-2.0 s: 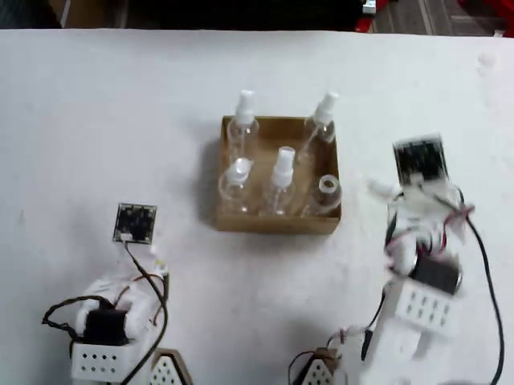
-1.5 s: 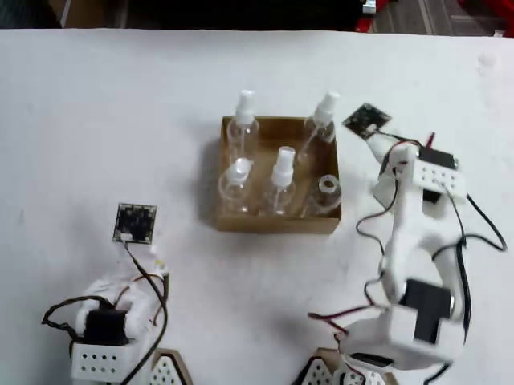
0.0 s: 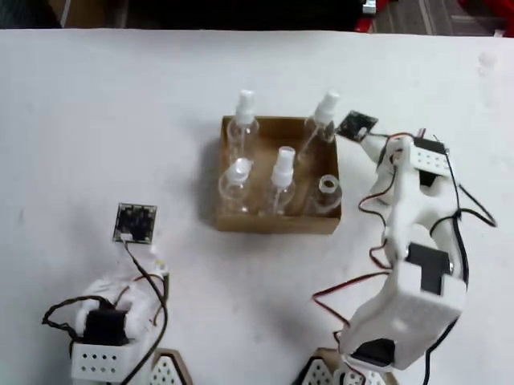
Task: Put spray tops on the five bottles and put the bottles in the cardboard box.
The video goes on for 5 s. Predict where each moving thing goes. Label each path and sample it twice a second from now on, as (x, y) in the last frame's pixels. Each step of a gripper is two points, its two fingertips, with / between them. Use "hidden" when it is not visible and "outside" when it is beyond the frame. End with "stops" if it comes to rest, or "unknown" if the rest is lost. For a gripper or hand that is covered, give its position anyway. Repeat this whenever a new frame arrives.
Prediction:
white spray top with tube: hidden hidden hidden hidden (411, 117) (376, 116) (373, 122) (378, 128) (378, 127) (377, 126) (362, 136)
right gripper: (381, 197)/(390, 186) (391, 173)/(402, 165) (402, 149)/(415, 144) (409, 121)/(428, 121) (403, 92)/(431, 100) (369, 93)/(395, 99) (367, 98)/(392, 104) (373, 105)/(397, 111) (373, 104)/(397, 110) (371, 103)/(395, 110) (355, 114)/(378, 120)

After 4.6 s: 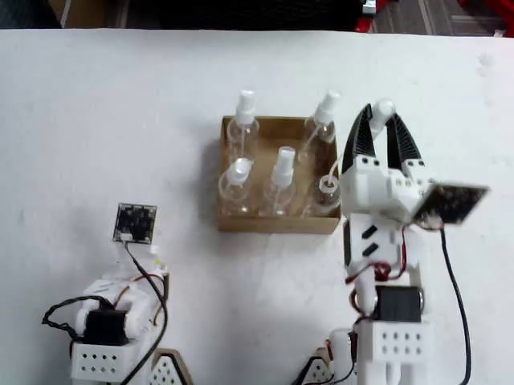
white spray top with tube: (375, 127) (359, 138) (343, 149) (331, 163) (330, 178) (329, 178) hidden hidden hidden (329, 178) (329, 178)
right gripper: (369, 103)/(393, 111) (351, 117)/(374, 122) (334, 130)/(355, 133) (323, 146)/(341, 146) (324, 153)/(365, 146) (326, 143)/(364, 138) (322, 143)/(355, 141) (325, 149)/(355, 146) (327, 155)/(354, 152) (335, 149)/(356, 146) (351, 128)/(361, 124)

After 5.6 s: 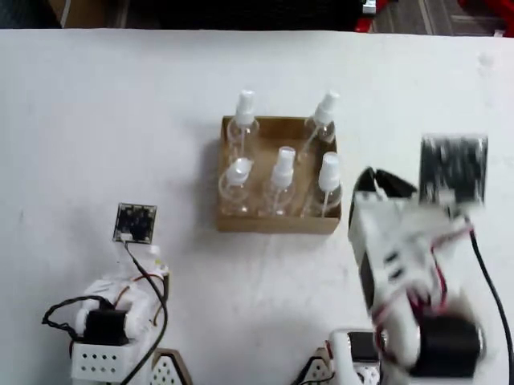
left gripper: (150, 270)/(157, 272) (146, 269)/(152, 271) (139, 268)/(146, 269) (139, 268)/(145, 269) (139, 268)/(145, 269) (141, 268)/(148, 270) (144, 269)/(150, 270) stops
right gripper: (369, 167)/(377, 169) (367, 208)/(384, 208) (364, 223)/(373, 222) (383, 247)/(389, 246) (377, 267)/(384, 266) (356, 267)/(364, 266) (344, 265)/(351, 264) stops

